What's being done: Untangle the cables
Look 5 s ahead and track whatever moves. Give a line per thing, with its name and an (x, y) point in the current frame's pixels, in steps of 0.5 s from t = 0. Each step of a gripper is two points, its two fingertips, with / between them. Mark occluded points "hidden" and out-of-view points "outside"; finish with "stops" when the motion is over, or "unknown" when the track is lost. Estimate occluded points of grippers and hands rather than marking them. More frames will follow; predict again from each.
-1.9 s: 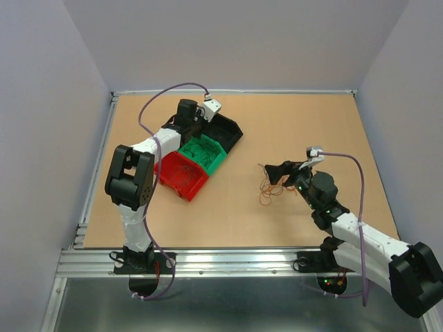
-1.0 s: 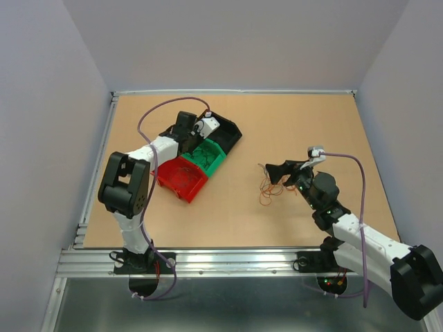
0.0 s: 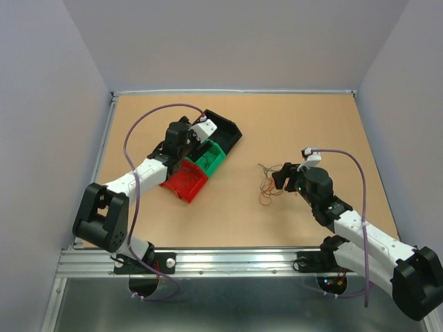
orange cable: (273, 188) (273, 188) (273, 188) (271, 185) (266, 174) (261, 156) (216, 87) (205, 103) (212, 116) (212, 124) (217, 128)
orange cable: (272, 185) (272, 185) (272, 185) (271, 185) (266, 184) (261, 187) (255, 162) (253, 165) (243, 165) (235, 166) (233, 166)
grey-brown cable: (271, 180) (271, 180) (271, 181) (270, 181) (266, 182) (261, 186) (254, 164) (249, 166) (243, 167) (241, 169) (240, 170)
robot's left gripper: (184, 131)/(199, 146) (233, 153)/(242, 174) (260, 167)/(265, 183) (265, 185)/(265, 185) (262, 164)/(262, 164) (256, 142)/(256, 142) (185, 9)/(185, 9) (181, 41)/(181, 41) (203, 90)/(203, 90) (199, 107)/(199, 107) (185, 109)/(185, 109)
robot's right gripper: (273, 172)/(287, 171) (283, 162)/(300, 163) (298, 159)/(314, 162) (292, 161)/(309, 163) (269, 177)/(283, 166) (244, 179)/(253, 167) (248, 156)/(253, 154) (275, 145)/(278, 146) (235, 169)/(247, 159) (215, 174)/(223, 158) (200, 166)/(204, 159)

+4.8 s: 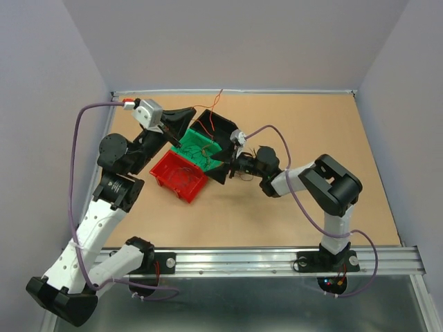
orange cable: (210, 124) (226, 131) (243, 145) (263, 169) (273, 178) (282, 185) (281, 186) (274, 166) (245, 109) (211, 80) (200, 83)
orange cable: (233, 166) (233, 166) (239, 170) (251, 178) (255, 181) (256, 182) (260, 185) (255, 183) (255, 169) (264, 165) (269, 170)
grey-brown cable: (241, 169) (239, 170) (241, 173) (248, 180) (250, 182) (251, 183) (257, 186) (252, 188) (248, 179) (264, 177) (274, 181)
robot's left gripper: (195, 108)/(195, 108) (185, 106)/(185, 106) (241, 140)/(241, 140) (258, 160)/(258, 160) (261, 161)/(264, 179) (270, 181)/(270, 190) (274, 183)/(274, 183) (276, 158)/(276, 158) (248, 62)/(248, 62) (217, 33)/(217, 33) (206, 33)/(206, 33)
robot's right gripper: (204, 171)/(210, 157) (206, 167)/(206, 167) (245, 162)/(245, 162) (272, 158)/(272, 158) (273, 158)/(273, 158) (280, 157)/(280, 157) (279, 160)/(282, 159) (249, 187)/(261, 173) (240, 171)/(246, 167) (271, 154)/(276, 154) (279, 154)/(299, 158)

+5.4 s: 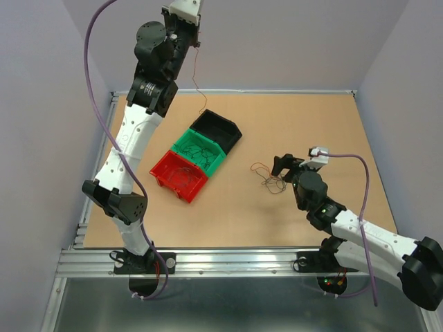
orange cable: (199, 77) (200, 83) (200, 86) (202, 85) (212, 95) (207, 111) (212, 108) (218, 100) (218, 122) (220, 132) (221, 137)
robot's left gripper: (195, 7)/(195, 7) (197, 8)/(197, 8) (204, 14)/(204, 14) (198, 20)/(198, 20) (182, 84)/(182, 84) (193, 102)/(193, 102) (190, 102)/(190, 102) (212, 88)/(212, 88) (212, 121)/(212, 121) (212, 116)/(212, 116) (211, 125)/(211, 125)
robot's right gripper: (276, 156)/(297, 159) (260, 157)/(281, 154) (201, 117)/(219, 104) (191, 96)/(191, 96) (211, 51)/(211, 51) (205, 96)/(205, 96) (214, 88)/(214, 88) (212, 62)/(212, 62) (212, 102)/(212, 102) (219, 128)/(219, 128) (223, 140)/(231, 138)

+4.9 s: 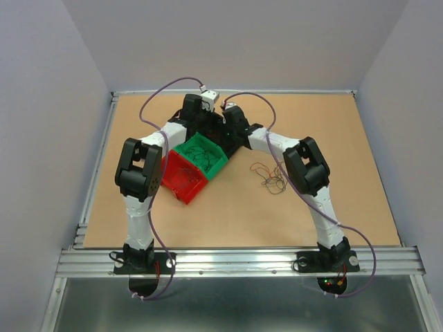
joined red, green and black bins: (199, 157) (199, 157) (199, 158) (196, 161) (191, 163) stops
orange cable: (270, 169) (270, 169) (270, 169) (270, 169) (270, 169) (270, 169) (269, 169) (244, 152) (238, 157) (235, 157) (235, 160)
grey-brown cable: (276, 179) (276, 179) (276, 179) (276, 179) (276, 179) (276, 179) (276, 180) (239, 176) (233, 179) stops
black cable: (200, 156) (201, 158) (201, 159) (198, 161) (192, 160) stops
grey cable: (181, 178) (180, 178) (179, 178) (175, 180) (170, 182) stops
robot's left gripper: (211, 124)/(211, 124) (213, 128)/(213, 128) (225, 139)/(225, 139) (224, 148)/(225, 148) (208, 133)/(214, 139) (211, 123)/(220, 133) (215, 129)/(224, 140) (228, 141)/(233, 154) (229, 139)/(234, 160) (228, 139)/(235, 162) (238, 156)/(238, 156)
robot's right gripper: (222, 140)/(226, 139) (231, 130)/(247, 130) (250, 152)/(266, 157) (254, 141)/(270, 148) (258, 150)/(273, 157) (243, 152)/(263, 152) (266, 179)/(266, 179) (247, 151)/(247, 151) (240, 163)/(240, 163) (237, 165)/(237, 165) (236, 164)/(236, 164)

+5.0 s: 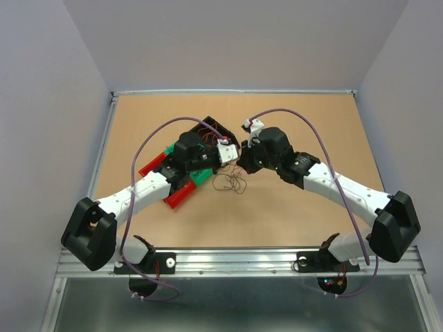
orange cable: (235, 160) (235, 159) (237, 154) (237, 147) (233, 114) (229, 81) (221, 112) (220, 129) stops
grey-brown cable: (230, 180) (230, 180) (230, 180) (233, 179) (239, 174) (246, 168) stops
robot's left gripper: (238, 156)/(238, 156) (233, 144)/(238, 158) (231, 144)/(233, 151) (235, 147)/(235, 147) (218, 47)/(218, 47) (220, 60)/(220, 60) (218, 95)/(218, 95) (217, 117)/(217, 117) (210, 113)/(210, 113) (206, 113)/(206, 113) (204, 117)/(204, 117)
robot's right gripper: (236, 164)/(236, 164) (235, 162)/(235, 162) (236, 161)/(236, 161) (236, 158)/(236, 158) (244, 169)/(244, 169) (260, 152)/(260, 152) (259, 149)/(273, 153) (258, 145)/(274, 150) stops

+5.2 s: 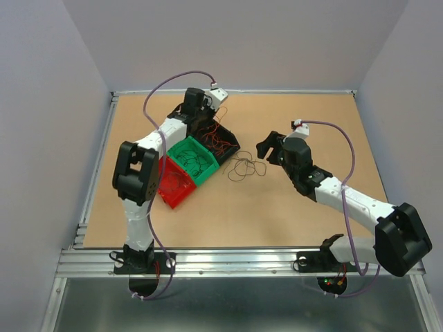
orange cable: (218, 129) (219, 140) (216, 138) (214, 139) (218, 143) (216, 141) (212, 139) (210, 138) stops
robot's left gripper: (210, 119)/(210, 119) (209, 136)/(209, 136) (207, 121)/(207, 121) (202, 128)/(202, 128) (205, 130)/(205, 130) (204, 127)/(204, 127) (195, 127)/(195, 127) (193, 130)/(193, 130) (193, 124)/(193, 124) stops
robot's right gripper: (258, 144)/(273, 148) (257, 145)/(272, 149) (256, 146)/(271, 150) (256, 147)/(271, 150) (255, 147)/(270, 150) (254, 149)/(269, 151) (253, 150)/(269, 152) (253, 150)/(268, 153) (252, 151)/(267, 154) (250, 153)/(265, 155) (223, 156)/(236, 152)

